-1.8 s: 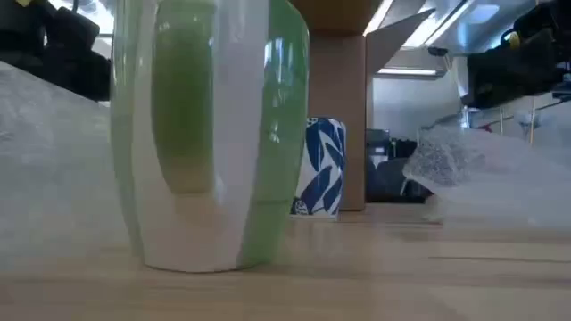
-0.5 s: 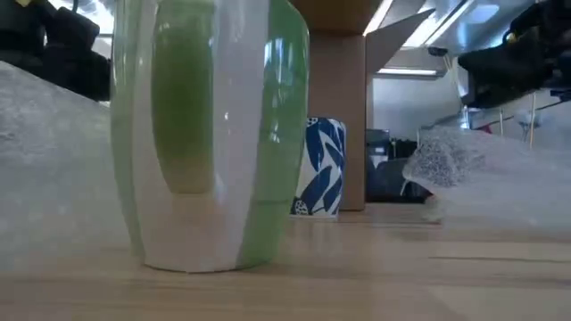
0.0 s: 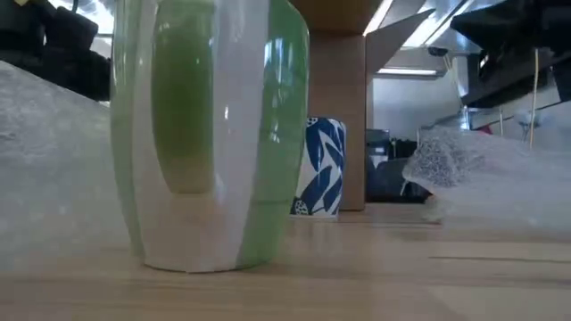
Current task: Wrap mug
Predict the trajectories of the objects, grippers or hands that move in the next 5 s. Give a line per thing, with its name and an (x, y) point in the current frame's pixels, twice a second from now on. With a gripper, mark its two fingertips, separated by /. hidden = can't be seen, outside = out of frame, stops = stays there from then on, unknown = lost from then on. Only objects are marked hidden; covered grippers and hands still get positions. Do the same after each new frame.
clear bubble wrap sheet: (504, 180) (504, 180) (504, 182) (505, 170) (509, 140) (509, 127) (514, 128) (519, 129) (519, 140) (516, 159) (517, 166)
left gripper: (134, 78)/(125, 96) (134, 84)/(125, 101) (134, 87)/(125, 103) (134, 87)/(125, 103) (133, 93)/(123, 108) (130, 105)/(120, 118) stops
right gripper: (451, 23)/(473, 64) (466, 88)/(454, 93) (482, 147)/(444, 127) (491, 138)/(458, 123) (490, 70)/(479, 68) (492, 52)/(480, 53) (490, 78)/(478, 76) (487, 105)/(475, 99) (490, 115)/(478, 109) (495, 114)/(483, 109) outside

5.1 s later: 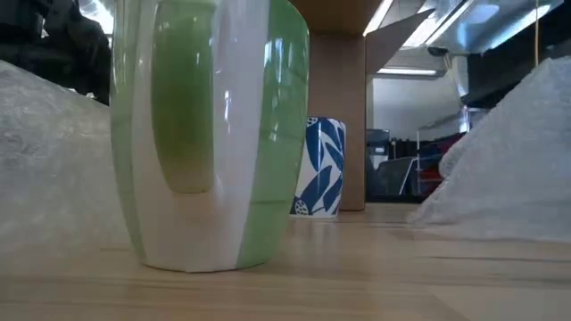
clear bubble wrap sheet: (517, 167) (517, 185) (506, 182) (501, 181) (502, 182) (508, 186) (511, 189) (515, 193) (516, 196) (499, 203) (472, 212)
right gripper: outside (551, 125)/(529, 116) (560, 106)/(543, 97) (569, 96)/(560, 87) outside (569, 111)/(560, 94) outside outside outside outside (548, 208)/(541, 198)

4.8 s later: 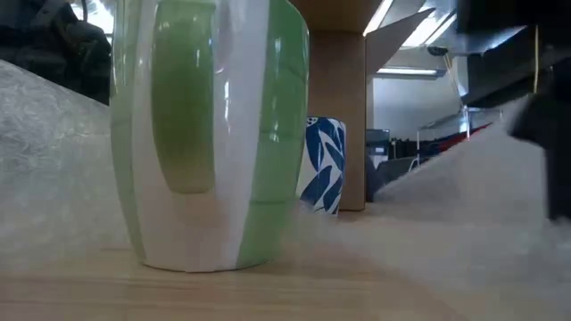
clear bubble wrap sheet: (473, 212) (472, 211) (471, 212) (471, 216) (473, 212) (480, 195) (496, 168) (496, 200) (495, 212) (495, 216) (470, 218)
right gripper: (555, 223)/(549, 212) (538, 186)/(528, 178) (527, 155)/(514, 146) (512, 160)/(498, 147) (485, 161)/(471, 152) (479, 117)/(470, 119) outside (567, 178)/(555, 165) (542, 189)/(529, 179) (510, 203)/(496, 196) (449, 166)/(440, 160)

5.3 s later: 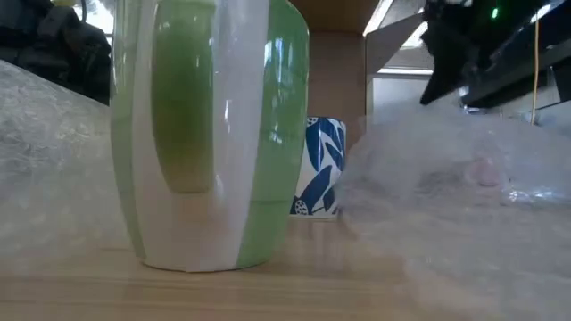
blue and white floral mug: (315, 167) (315, 167) (315, 167) (316, 167) (341, 163) (443, 152) (501, 147) (497, 155) (492, 162) (489, 167) (491, 167)
clear bubble wrap sheet: (466, 203) (477, 207) (478, 218) (482, 226) stops
right gripper: (425, 104)/(420, 102) (447, 113)/(433, 104) (414, 50)/(407, 82) (338, 117)/(324, 106) (343, 156)/(335, 134) (443, 145)/(431, 127) (503, 139)/(489, 123) outside outside outside outside

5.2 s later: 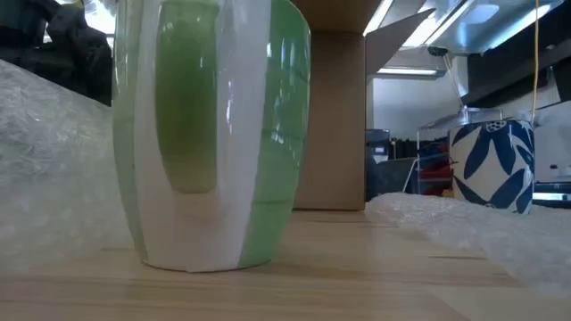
blue and white floral mug: (492, 168) (492, 168) (492, 168) (494, 167) (507, 165) (528, 162) stops
clear bubble wrap sheet: (485, 228) (485, 228) (485, 228) (486, 225) (487, 214) (489, 208) (491, 148) (490, 144) (489, 140) (488, 144) (485, 137)
right gripper: outside outside outside outside outside outside outside outside (510, 100)/(492, 89) (518, 117)/(500, 108) (502, 109)/(486, 100)

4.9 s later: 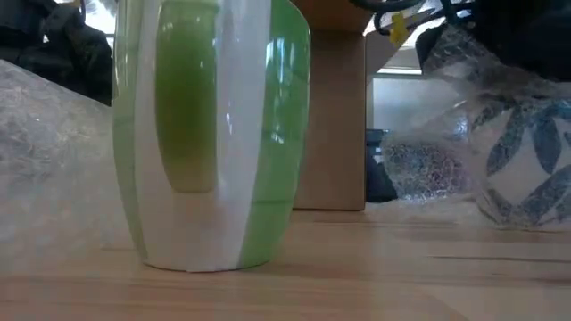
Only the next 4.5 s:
clear bubble wrap sheet: (485, 139) (484, 127) (482, 122) (482, 129) (482, 137) (483, 135) (484, 135) (485, 134) (484, 123) (480, 113)
right gripper: (501, 116)/(485, 105) (505, 84)/(487, 78) (504, 83)/(487, 78) (510, 86)/(494, 82) (520, 89)/(507, 83) (522, 87)/(509, 82) (520, 86)/(506, 81) (518, 86)/(503, 80) (523, 83)/(495, 71) (526, 82)/(484, 63)

